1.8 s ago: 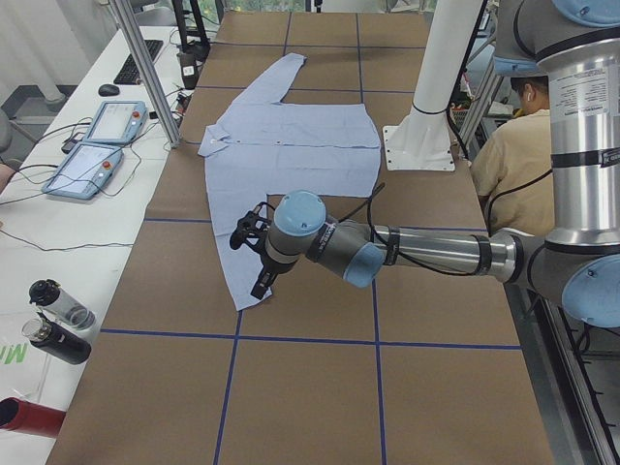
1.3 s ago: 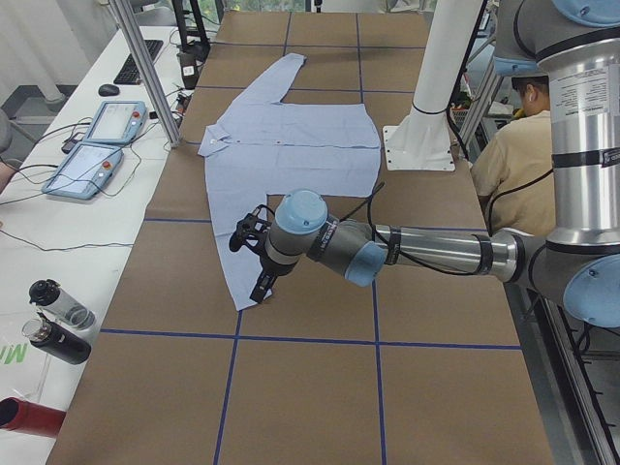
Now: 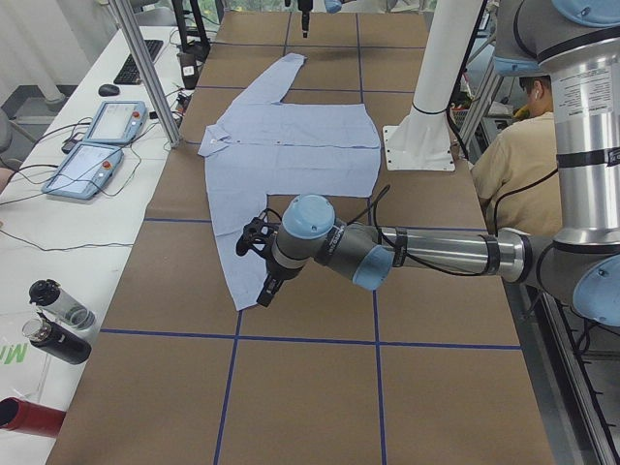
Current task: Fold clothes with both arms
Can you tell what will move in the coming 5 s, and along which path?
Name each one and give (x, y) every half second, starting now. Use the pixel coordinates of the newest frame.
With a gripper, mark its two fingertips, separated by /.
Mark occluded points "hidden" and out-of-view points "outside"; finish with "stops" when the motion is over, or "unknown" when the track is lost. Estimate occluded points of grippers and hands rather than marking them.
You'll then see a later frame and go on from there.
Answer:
robot's right gripper: (307, 38)/(308, 32) (299, 57)/(305, 51) (298, 59)/(306, 54) (298, 59)/(307, 55) (299, 60)/(308, 56) (300, 60)/(308, 57) (302, 60)/(305, 59) (299, 58)/(300, 57) (285, 67)/(285, 67) (274, 98)/(274, 98) (267, 126)/(268, 125)

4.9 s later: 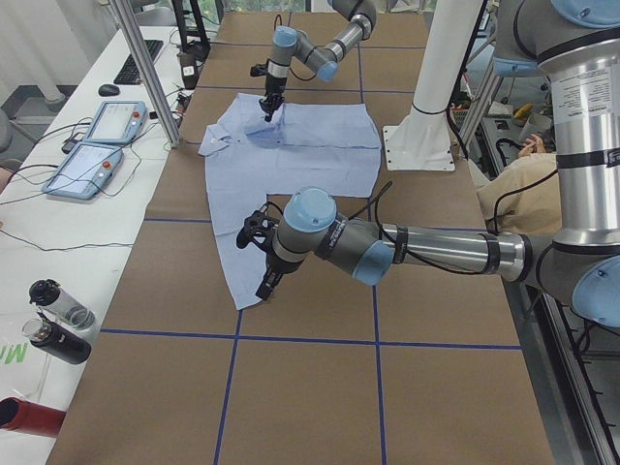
robot's left gripper: (263, 293)/(280, 264) (263, 293)/(280, 264) (263, 293)/(281, 264) (268, 289)/(284, 260) (269, 286)/(277, 257) (263, 301)/(264, 274) (263, 303)/(262, 282) (263, 299)/(262, 282) (263, 293)/(263, 292) (248, 243)/(248, 243) (238, 163)/(238, 163)
robot's right gripper: (268, 120)/(269, 120) (264, 138)/(265, 137) (264, 144)/(266, 143) (255, 149)/(269, 146) (260, 137)/(275, 134) (269, 122)/(284, 120) (273, 117)/(288, 114) (274, 116)/(288, 113) (274, 114)/(289, 112) (277, 104)/(291, 103) (272, 94)/(285, 93)

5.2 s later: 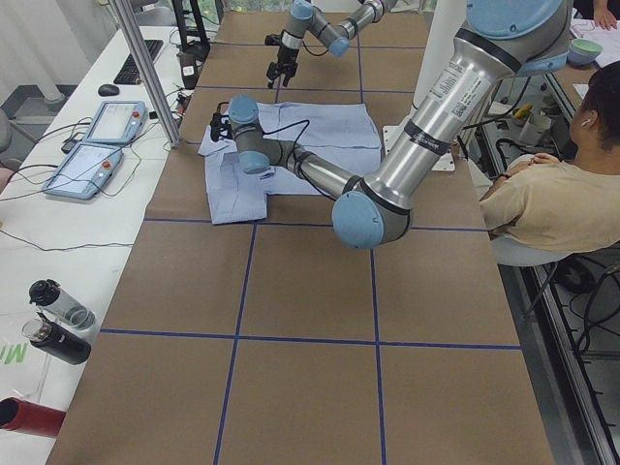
robot's left gripper: (246, 149)/(246, 149) (264, 119)/(264, 119) (273, 107)/(273, 106) (279, 105)/(279, 105) (281, 103)/(283, 91) (283, 102)/(284, 87) (293, 119)/(295, 103) (294, 137)/(297, 120) (294, 145)/(296, 128) stops
robot's right gripper: (271, 89)/(284, 87) (275, 69)/(287, 66) (276, 66)/(288, 63) (277, 66)/(289, 63) (277, 66)/(289, 63) (280, 71)/(292, 68) (295, 85)/(308, 83) (326, 98)/(340, 96) (348, 106)/(361, 103) (351, 106)/(363, 102) (354, 107)/(365, 103)

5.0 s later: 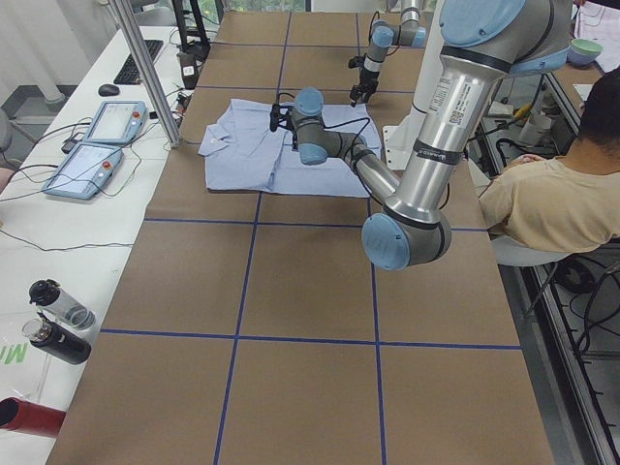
robot's left gripper: (295, 146)/(297, 129) (295, 147)/(297, 130) (295, 147)/(297, 130) (299, 148)/(298, 131) (332, 156)/(327, 140) (354, 181)/(347, 168) (366, 192)/(360, 181) (368, 197)/(362, 187) (369, 199)/(364, 190) (367, 195)/(367, 194) (369, 185)/(369, 185)

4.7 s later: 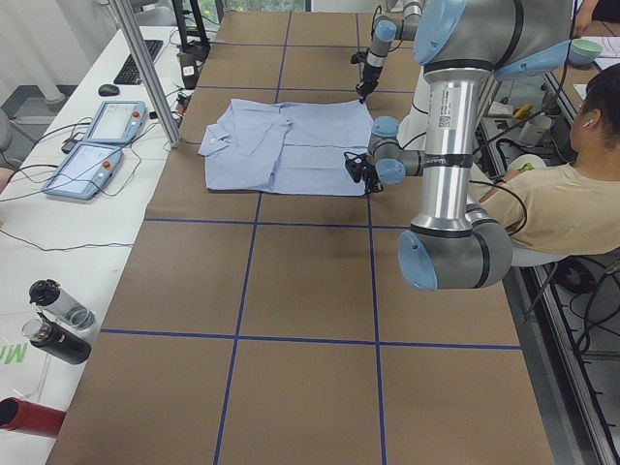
light blue long-sleeved shirt: (289, 148) (285, 147) (281, 146) (276, 145) (271, 145) (266, 145) (261, 144) (258, 145) stops
robot's left gripper: (367, 192)/(367, 192) (372, 177)/(372, 177) (362, 154)/(362, 154) (326, 140)/(326, 140) (309, 138)/(309, 138) (295, 142)/(295, 142) (270, 153)/(270, 152) (249, 163)/(249, 163) (234, 172)/(234, 172) (232, 180)/(232, 180) (228, 182)/(228, 182)
robot's right gripper: (362, 103)/(362, 103) (364, 96)/(364, 96) (352, 89)/(352, 89) (329, 80)/(330, 80) (311, 66)/(312, 66) (298, 61)/(299, 61) (281, 70)/(282, 70) (265, 76)/(265, 76) (254, 88)/(254, 88) (251, 93)/(251, 93) (248, 96)/(248, 97)

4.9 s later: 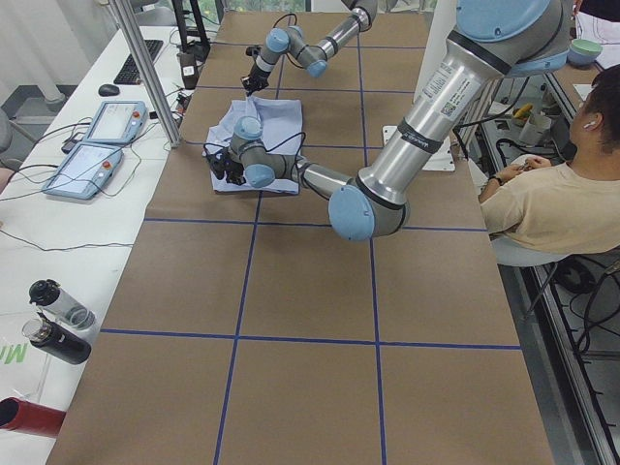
robot's left gripper: (229, 181)/(229, 181) (230, 185)/(230, 185) (230, 186)/(230, 185) (230, 186)/(230, 186) (231, 189)/(230, 188) (232, 194)/(228, 187) stops
robot's right gripper: (249, 95)/(249, 96) (247, 98)/(248, 98) (246, 97)/(247, 97) (242, 97)/(243, 97) (241, 98)/(241, 98) (236, 97)/(242, 98) (238, 90)/(253, 92) (271, 97)/(286, 97) (284, 101)/(298, 101) (289, 101)/(302, 101) (292, 103)/(299, 104)

